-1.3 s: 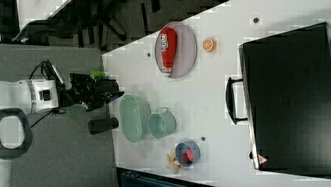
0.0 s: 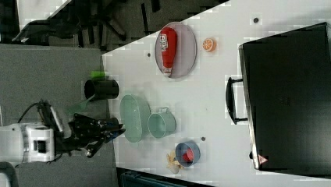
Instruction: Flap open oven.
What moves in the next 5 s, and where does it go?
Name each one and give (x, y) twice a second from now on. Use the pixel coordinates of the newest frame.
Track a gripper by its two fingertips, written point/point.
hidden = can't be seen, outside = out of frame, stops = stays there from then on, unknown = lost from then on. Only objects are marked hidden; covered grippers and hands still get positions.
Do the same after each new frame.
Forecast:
oven door with black handle: (243, 101) (243, 101) (243, 101) (243, 101) (243, 101) (243, 101) (241, 100) (235, 99) stops
robot gripper: (123, 125)/(126, 130) (147, 126)/(151, 130) (186, 112)/(191, 115) (216, 102)/(222, 104) (229, 103)/(233, 104) (239, 102)/(242, 103) (237, 102)/(240, 102) (225, 101)/(228, 101) (220, 103)/(222, 103) (215, 103)/(217, 103) (203, 97)/(205, 97)

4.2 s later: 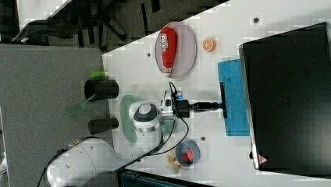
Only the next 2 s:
robot gripper: (222, 106)/(224, 106) (209, 100)/(211, 100) (196, 94)/(199, 95) (171, 96)/(174, 98) (142, 99)/(145, 104)

